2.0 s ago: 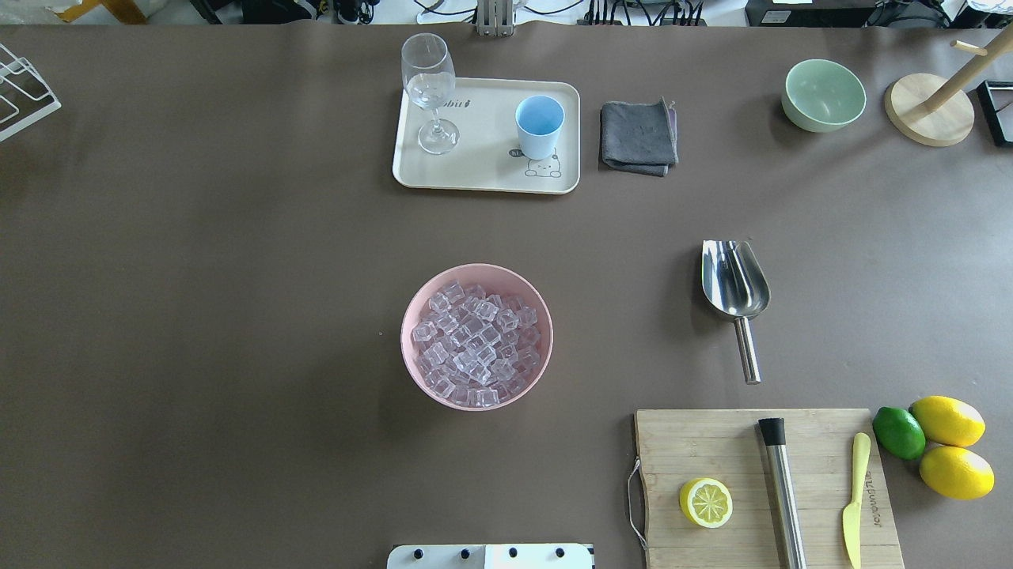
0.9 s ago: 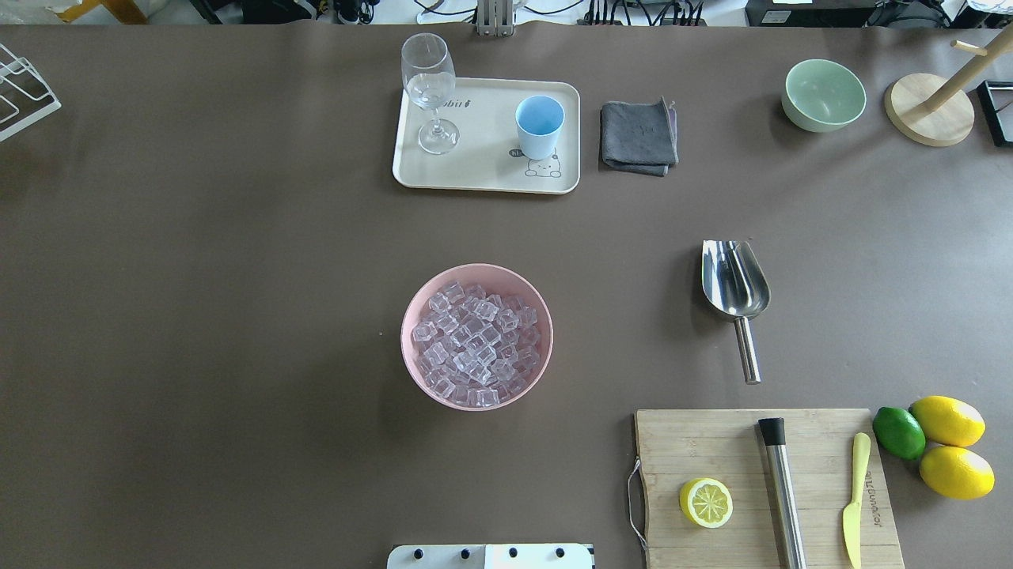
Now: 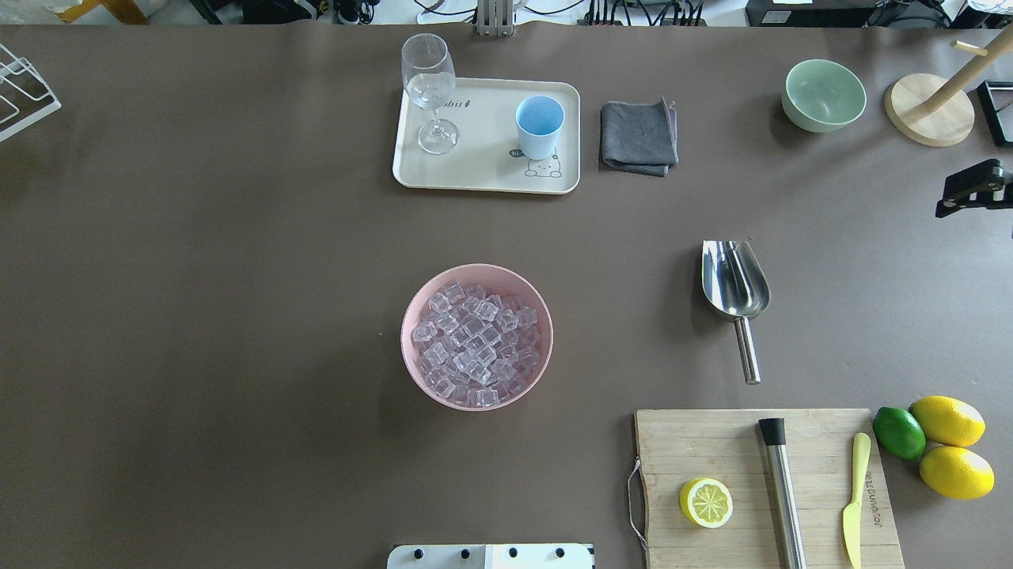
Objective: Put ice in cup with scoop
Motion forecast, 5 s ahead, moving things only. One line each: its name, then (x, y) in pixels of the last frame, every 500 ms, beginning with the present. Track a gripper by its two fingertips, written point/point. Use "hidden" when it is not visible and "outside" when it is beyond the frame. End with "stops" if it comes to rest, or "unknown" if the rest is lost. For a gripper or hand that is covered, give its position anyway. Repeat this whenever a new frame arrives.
metal ice scoop: (738, 294) (738, 294) (738, 294) (738, 294) (738, 294) (741, 295) (750, 295) (747, 272) (715, 235) (683, 252) (654, 269)
robot's left gripper: outside outside outside outside (77, 186)/(111, 232) (166, 207)/(189, 258) (231, 236)/(243, 290) (295, 282)/(298, 338) (337, 303)/(332, 361) (362, 312)/(356, 371) (367, 305)/(364, 363)
robot's right gripper: (939, 212)/(1009, 231) (814, 241)/(882, 256) (733, 315)/(800, 324) (720, 342)/(783, 348) (715, 349)/(766, 352) (738, 357)/(756, 358) (753, 361)/(768, 361) (774, 339)/(790, 333) (769, 292)/(782, 280) (769, 281)/(779, 266) (739, 297)/(743, 279)

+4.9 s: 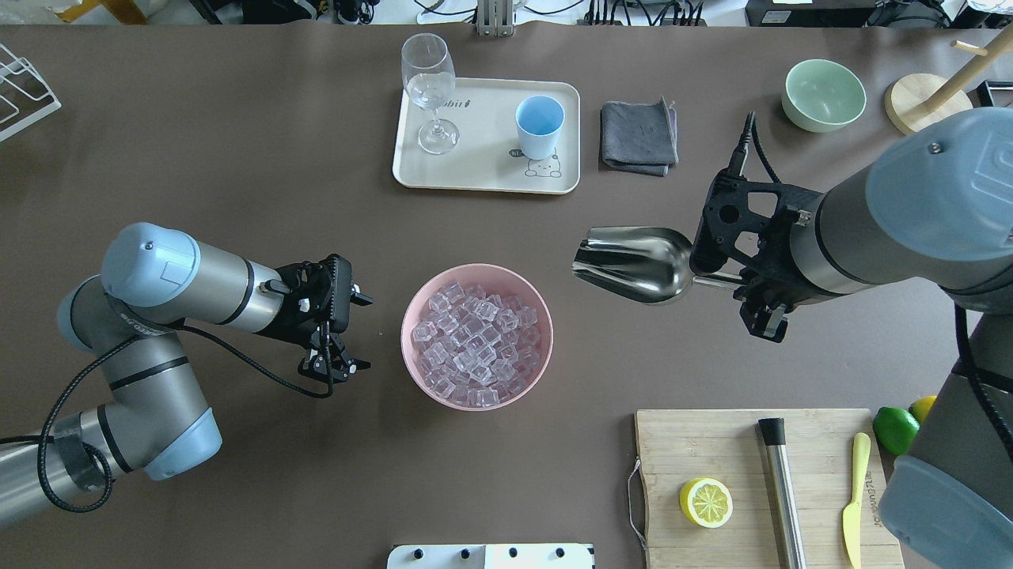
metal ice scoop: (655, 269) (640, 273) (623, 277) (595, 282) (565, 294) (537, 313) (527, 324) (518, 329) (513, 333) (510, 336) (507, 340)
robot's left gripper: (366, 306)/(362, 365) (398, 305)/(396, 363) (411, 314)/(409, 372) (412, 316)/(410, 374) (412, 316)/(410, 375) (413, 319)/(411, 378) (414, 322)/(411, 380) stops
robot's right gripper: (741, 296)/(746, 279) (719, 289)/(718, 272) (711, 273)/(709, 254) (664, 270)/(661, 252) (650, 280)/(646, 262) (632, 296)/(628, 279) (622, 300)/(618, 284) (619, 304)/(616, 287) (625, 313)/(622, 297) (624, 323)/(621, 307) (615, 333)/(613, 318)

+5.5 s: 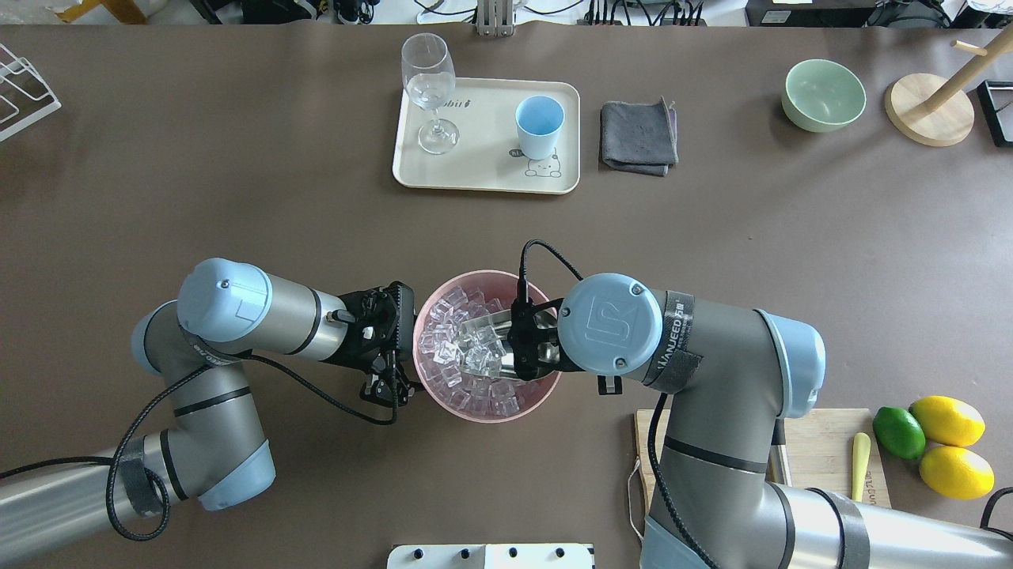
metal ice scoop: (505, 343) (513, 337) (535, 300) (575, 245) (594, 194) (591, 141) (597, 111) hidden hidden hidden hidden
robot's left gripper: (420, 327)/(418, 386) (426, 324)/(424, 384) (426, 324)/(424, 384) (418, 326)/(417, 385) (403, 332)/(402, 390) (392, 336)/(390, 393) (357, 321)/(357, 380) (292, 263)/(303, 321) (145, 169)/(179, 221) outside outside
robot's right gripper: (605, 348)/(604, 333) (602, 347)/(601, 332) (616, 321)/(616, 306) (649, 288)/(653, 274) (647, 254)/(657, 244) (638, 202)/(649, 194) (639, 163)/(650, 155) (647, 158)/(658, 149) (648, 153)/(660, 143) (647, 144)/(658, 135) (641, 147)/(653, 137)

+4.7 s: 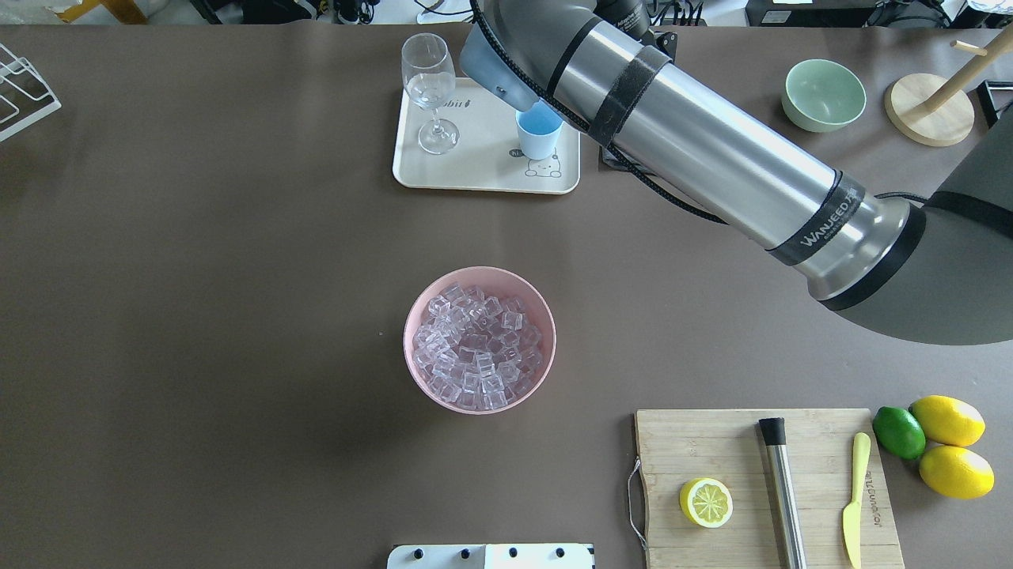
metal ice scoop: hidden hidden hidden hidden hidden hidden (819, 175) (897, 222) (922, 244) (911, 265) (892, 286)
robot's right gripper: (644, 142)/(655, 132) (642, 150)/(653, 140) (645, 150)/(656, 139) (649, 149)/(660, 138) (656, 153)/(667, 142) (748, 183)/(759, 172) (866, 246)/(881, 238) (923, 299)/(940, 295) (925, 320)/(941, 320) (920, 326)/(948, 324) (909, 322)/(972, 318)

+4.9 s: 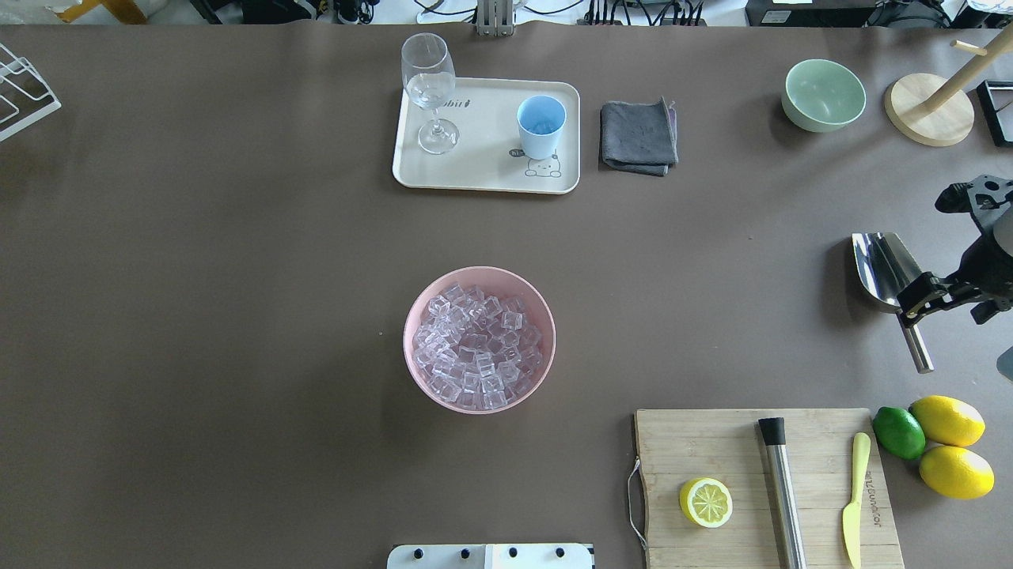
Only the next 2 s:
robot's right gripper: (905, 324)/(967, 321) (976, 297)/outside outside outside outside

